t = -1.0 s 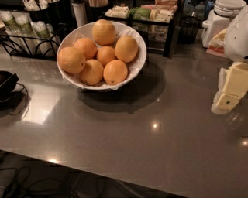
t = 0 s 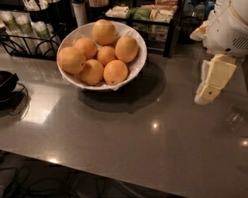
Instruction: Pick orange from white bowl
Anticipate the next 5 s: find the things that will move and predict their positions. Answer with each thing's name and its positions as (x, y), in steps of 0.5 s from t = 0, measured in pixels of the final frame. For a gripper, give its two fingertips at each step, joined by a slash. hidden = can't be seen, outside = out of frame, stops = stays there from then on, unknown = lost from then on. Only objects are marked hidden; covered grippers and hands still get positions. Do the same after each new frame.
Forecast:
robot gripper: (199, 101)/(191, 37) (185, 90)/(177, 27) (172, 81)/(166, 22) (158, 71)/(155, 15) (152, 67)/(150, 11) (146, 62)/(142, 9) (143, 60)/(139, 10) (140, 59)/(136, 14) (139, 57)/(136, 17) (137, 57)/(134, 19) (133, 59)/(129, 23)

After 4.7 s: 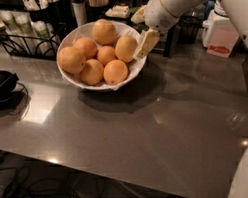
yellowish orange: (126, 49) (126, 49) (126, 49) (126, 49) (126, 49) (126, 49) (126, 48) (126, 48) (126, 48) (126, 47) (125, 42)
robot gripper: (136, 58)/(132, 20) (132, 59)/(128, 24) (130, 60)/(125, 27) (129, 61)/(124, 30) (127, 61)/(123, 32) (127, 62)/(122, 34) (126, 62)/(121, 36) (126, 62)/(121, 38) (126, 62)/(121, 38) (125, 61)/(120, 36) (124, 56)/(119, 31)

